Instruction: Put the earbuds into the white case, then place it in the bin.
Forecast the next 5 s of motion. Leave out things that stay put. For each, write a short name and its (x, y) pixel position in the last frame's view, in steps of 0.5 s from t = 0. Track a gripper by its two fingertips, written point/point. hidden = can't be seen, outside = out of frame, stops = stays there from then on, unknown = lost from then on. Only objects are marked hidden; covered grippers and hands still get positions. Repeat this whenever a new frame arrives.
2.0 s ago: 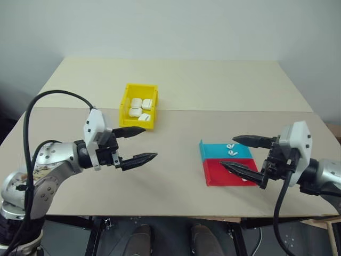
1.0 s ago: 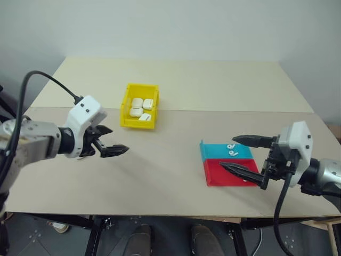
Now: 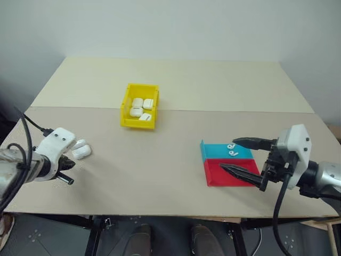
white earbud charging case: (80, 150) (81, 149) (84, 144) (84, 144) (84, 144) (86, 144) (89, 143) (87, 144) (85, 145) (82, 147) (83, 147)
left gripper: (65, 155)/(76, 163) (70, 150)/(79, 158) (72, 145)/(80, 151) (60, 139)/(70, 145) (74, 130)/(91, 146) (78, 135)/(95, 152) (82, 137)/(97, 153) (81, 137)/(96, 154) (79, 138)/(94, 155) (76, 140)/(91, 157) (69, 142)/(83, 161)
right gripper: (232, 141)/(219, 164) (232, 138)/(219, 162) (232, 138)/(218, 161) (231, 142)/(218, 166) (229, 149)/(217, 174) (229, 146)/(217, 171) (230, 144)/(217, 170) (230, 144)/(217, 170) (229, 145)/(216, 171) stops

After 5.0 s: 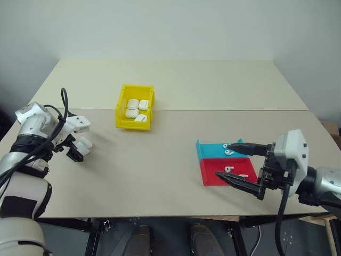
white earbud charging case: (83, 147) (86, 145) (86, 145) (86, 144) (87, 144) (87, 144) (87, 143) (100, 112) (121, 103) (167, 130) (185, 138)
left gripper: (69, 142)/(83, 161) (72, 140)/(86, 159) (72, 139)/(85, 157) (73, 139)/(86, 157) (77, 139)/(90, 157) (78, 139)/(91, 156) (81, 141)/(91, 153) (97, 111)/(109, 122) (121, 102)/(134, 114) (165, 123)/(176, 148) (184, 131)/(193, 155)
right gripper: (226, 146)/(214, 172) (226, 146)/(214, 172) (226, 146)/(214, 172) (227, 146)/(215, 172) (227, 147)/(215, 173) (226, 148)/(215, 174) (226, 148)/(215, 174) (226, 148)/(215, 175) (228, 150)/(217, 177) (231, 152)/(222, 179) (234, 154)/(232, 173)

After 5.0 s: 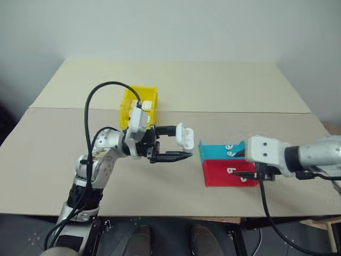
white earbud charging case: (185, 138) (192, 141) (192, 141) (192, 140) (193, 139) (192, 134) (193, 133) (191, 135) (191, 135) (189, 135) (188, 133)
white earbud: (232, 171) (232, 171) (232, 171) (232, 171) (217, 137) (203, 114) (196, 122) (194, 130) (194, 129) (191, 129) (190, 127)
left gripper: (184, 131)/(193, 155) (192, 133)/(202, 158) (192, 133)/(202, 158) (191, 133)/(202, 157) (192, 132)/(202, 156) (192, 129)/(201, 152) (192, 128)/(201, 151) (191, 130)/(200, 153) (190, 129)/(200, 151) (188, 129)/(198, 151) (186, 127)/(198, 149)
right gripper: (234, 154)/(232, 173) (233, 161)/(230, 175) (232, 165)/(230, 176) (231, 167)/(230, 174) (217, 133)/(215, 140) (202, 111)/(198, 117) (196, 117)/(191, 124) (199, 120)/(189, 135) (225, 99)/(213, 120) (228, 123)/(230, 136) (226, 135)/(232, 146)

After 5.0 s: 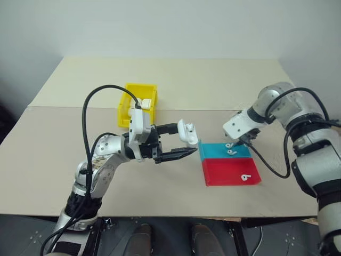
white earbud charging case: (188, 133) (185, 133) (184, 133) (182, 134) (185, 132) (189, 127) (190, 126) (190, 127) (193, 129) (198, 133) (191, 123)
white earbud: (190, 127) (188, 127) (186, 127) (185, 127) (187, 126) (191, 122) (193, 120) (193, 122) (196, 124) (199, 130) hidden
white earbud: (229, 146) (227, 145) hidden hidden (215, 128) (202, 115) (194, 121) (194, 129) (197, 133) (201, 138) hidden
left gripper: (186, 127)/(198, 149) (184, 128)/(196, 149) (183, 127)/(194, 148) (181, 128)/(193, 149) (184, 126)/(194, 147) (188, 122)/(197, 143) (190, 120)/(199, 141) (190, 121)/(199, 143) (193, 124)/(201, 145) (196, 126)/(204, 147) (188, 117)/(196, 136)
right gripper: (226, 135)/(232, 146) (224, 141)/(230, 150) (223, 141)/(227, 150) (222, 140)/(226, 147) (214, 126)/(215, 132) (203, 112)/(200, 118) (196, 117)/(191, 124) (195, 123)/(192, 130) (197, 115)/(194, 122) (181, 120)/(180, 124) (189, 127)/(187, 131)

